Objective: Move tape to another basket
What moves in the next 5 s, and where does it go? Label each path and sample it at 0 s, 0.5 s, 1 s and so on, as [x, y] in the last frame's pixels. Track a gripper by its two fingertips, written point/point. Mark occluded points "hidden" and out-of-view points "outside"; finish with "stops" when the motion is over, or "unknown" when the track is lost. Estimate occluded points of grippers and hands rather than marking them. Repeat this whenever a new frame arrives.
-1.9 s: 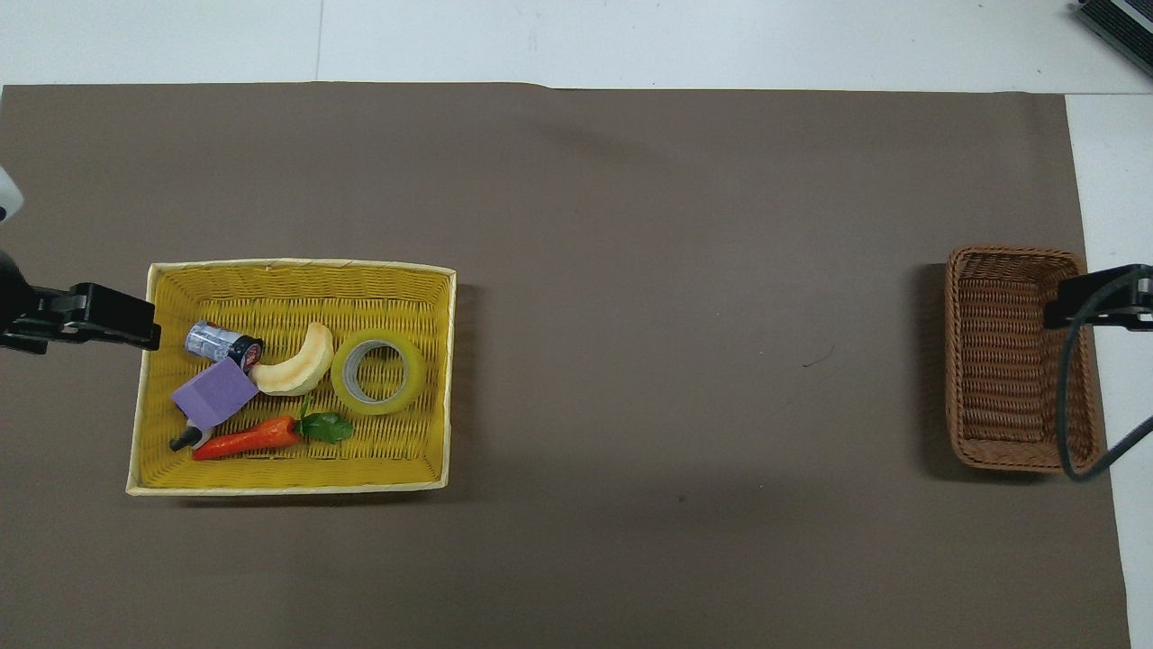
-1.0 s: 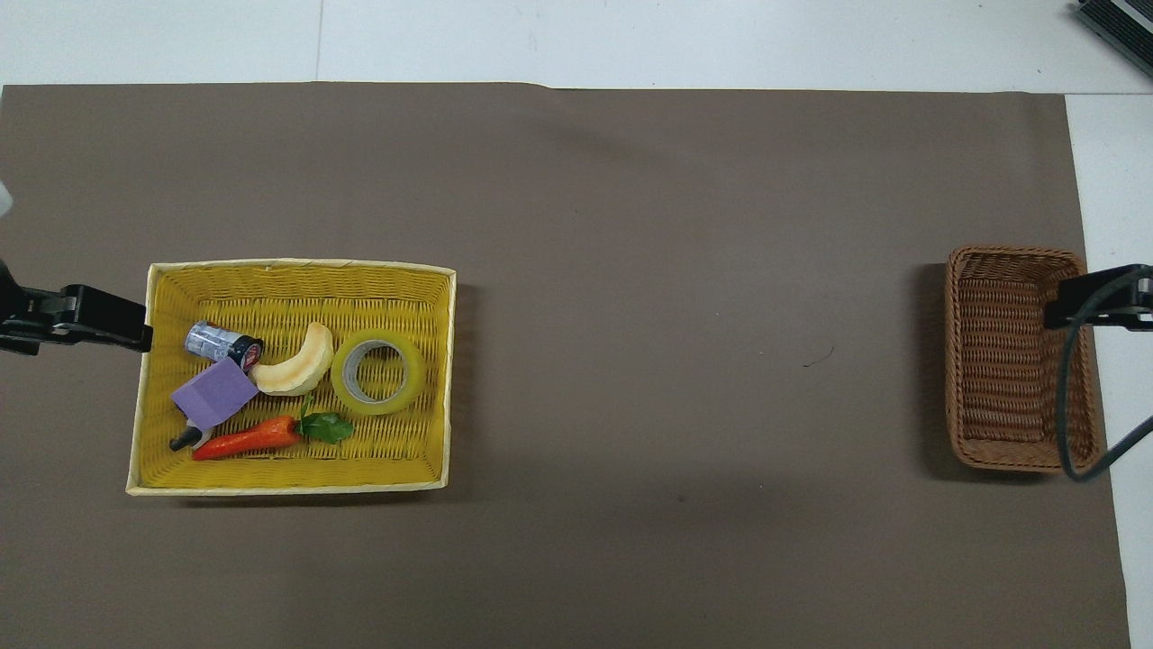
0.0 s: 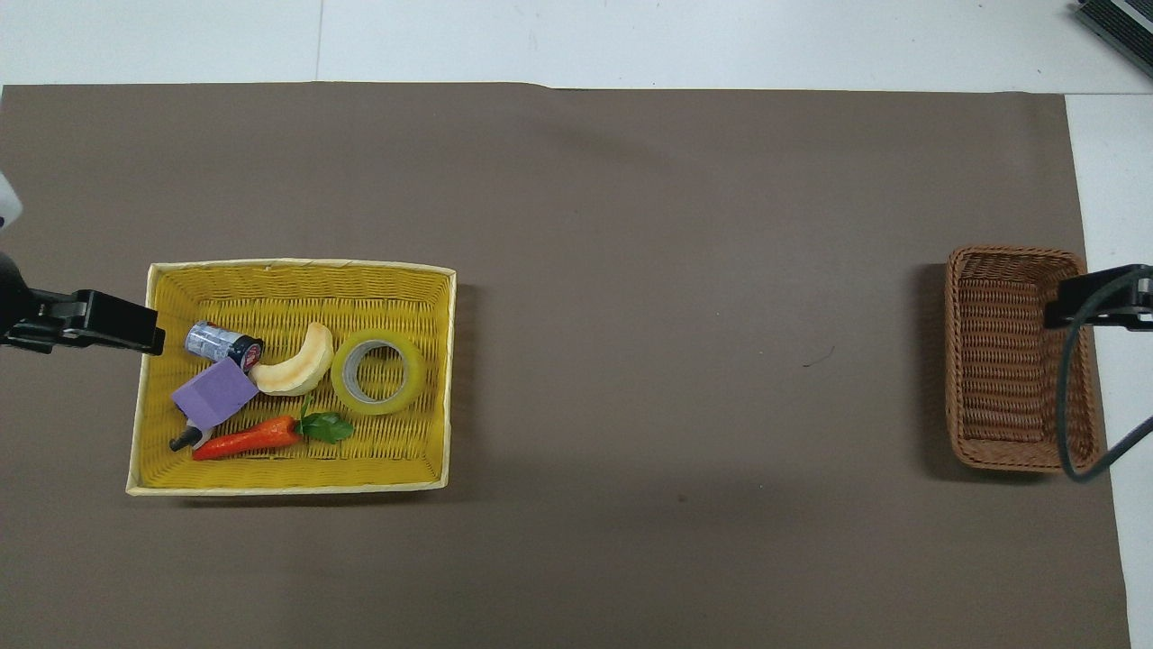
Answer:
yellow tape roll: [378, 371] [378, 371] [378, 371] [378, 371] [378, 371] [382, 373] [383, 353] [354, 326] [348, 310] [407, 322] [537, 372]
purple block: [214, 393] [214, 393] [214, 393] [214, 393] hidden hidden hidden [241, 398] [241, 398] [241, 398] hidden
robot's left gripper: [172, 340]/[70, 336] [285, 351]/[197, 337] [325, 350]/[248, 340] [382, 358]/[316, 347] [386, 362]/[340, 354] [394, 358]/[364, 352] [366, 338]/[357, 336] [325, 312]/[315, 311] [299, 314]/[288, 313] [393, 334]/[382, 336] [535, 389]/[524, 390]

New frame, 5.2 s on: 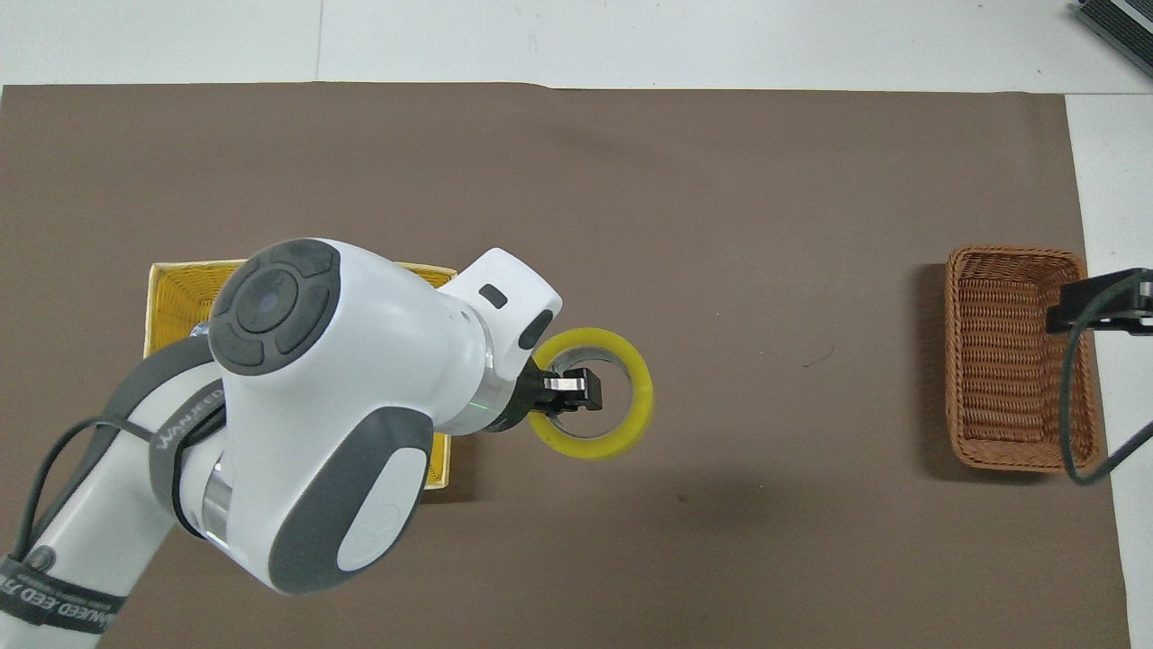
yellow tape roll: [589, 393] [704, 410] [747, 421] [780, 420] [796, 415] [801, 414] [803, 416] [826, 405] [904, 382] [980, 377] [1048, 353]
robot's left gripper: [579, 403]/[568, 404] [677, 413]/[665, 414] [738, 427]/[726, 428] [766, 414]/[754, 416] [771, 409]/[760, 411] [774, 414]/[762, 416] [776, 413]/[764, 415] [823, 396]/[748, 410] [798, 388]/[710, 414] [627, 295]/[549, 319] [397, 240]/[325, 251]
robot's right gripper: outside/[1056, 325] [1057, 341]/[963, 327] [935, 349]/[861, 338] [884, 385]/[823, 387] [884, 388]/[827, 396] [863, 398]/[830, 402] [865, 399]/[831, 401] [882, 397]/[849, 395] [987, 375]/[958, 372] [1076, 364]/[1052, 362] [1099, 353]/[1082, 352]

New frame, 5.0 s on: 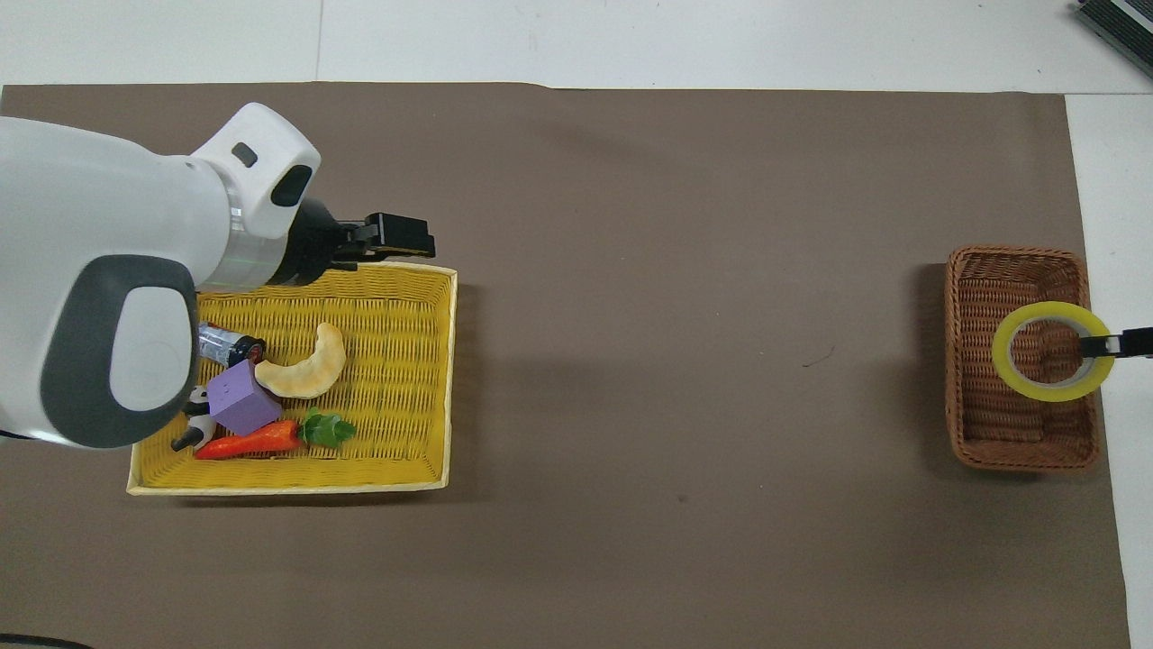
robot's left gripper: [385, 239]/[313, 250] [283, 238]/[198, 242] [253, 245]/[168, 250] [204, 260]/[116, 263] [130, 268]/[28, 263] [116, 267]/[14, 263] stops
robot's right gripper: [1098, 355]/[1081, 354] [1086, 357]/[1072, 354] [1073, 346]/[1060, 343] [1082, 349]/[1061, 345] [1103, 271]/[1056, 265] [1074, 225]/[995, 212] [1007, 260]/[918, 235] [1139, 305]/[1031, 267] outside/[1074, 318] outside/[1063, 335] outside/[1085, 339]

